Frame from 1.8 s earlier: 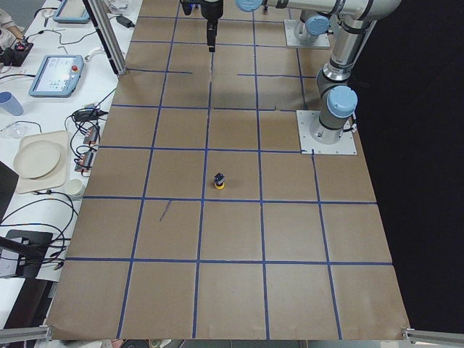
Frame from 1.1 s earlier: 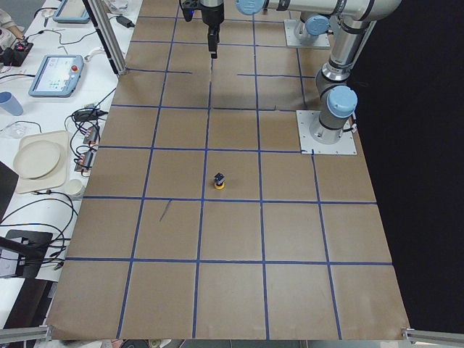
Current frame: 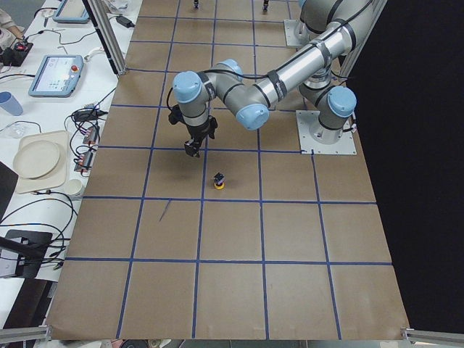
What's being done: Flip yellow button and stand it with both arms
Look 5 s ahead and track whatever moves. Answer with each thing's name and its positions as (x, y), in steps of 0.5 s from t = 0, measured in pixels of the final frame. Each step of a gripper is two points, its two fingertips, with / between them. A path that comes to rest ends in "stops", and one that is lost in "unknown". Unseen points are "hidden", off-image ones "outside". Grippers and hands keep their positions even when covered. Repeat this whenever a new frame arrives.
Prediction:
yellow push button with black body: (219, 181) (219, 181) (219, 181) (219, 181) (219, 181) (220, 181) (211, 165) (204, 144) (204, 114) (212, 72) (221, 39)
robot's left gripper: (199, 156)/(213, 139) (202, 180)/(216, 164) (207, 185)/(221, 170) (212, 186)/(225, 171) (215, 186)/(227, 172) (219, 183)/(225, 176) (213, 177)/(219, 170) (201, 141)/(207, 134) (202, 98)/(208, 92) (214, 60)/(218, 53) (221, 46)/(224, 38)

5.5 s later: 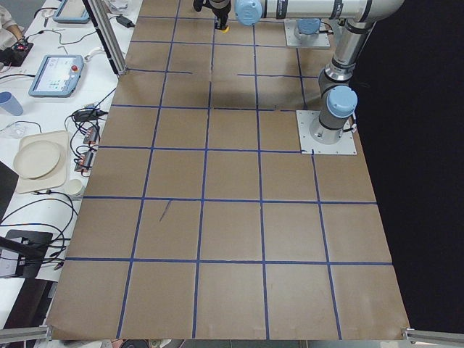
robot's left gripper: (224, 29)/(226, 20) (218, 15)/(219, 4) (221, 3)/outside outside outside outside stops

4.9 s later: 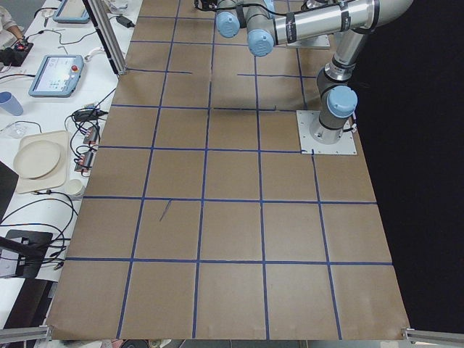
robot's left gripper: outside outside outside outside outside (225, 20)/outside (221, 41)/(224, 21) (211, 52)/(217, 41) (206, 56)/(209, 42) (209, 61)/(211, 46) (208, 64)/(210, 49)

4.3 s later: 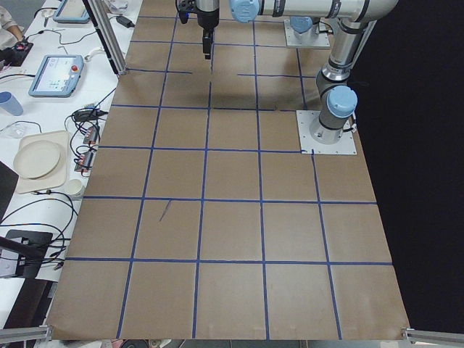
robot's left gripper: (208, 60)/(210, 45) (208, 63)/(210, 48) (209, 64)/(211, 49) (208, 65)/(209, 50) (199, 68)/(201, 54) (202, 66)/(203, 51) (207, 63)/(208, 49) stops
robot's right gripper: outside outside outside outside outside outside (234, 1)/outside (234, 3)/(228, 1) (234, 4)/(227, 2) (236, 2)/outside outside

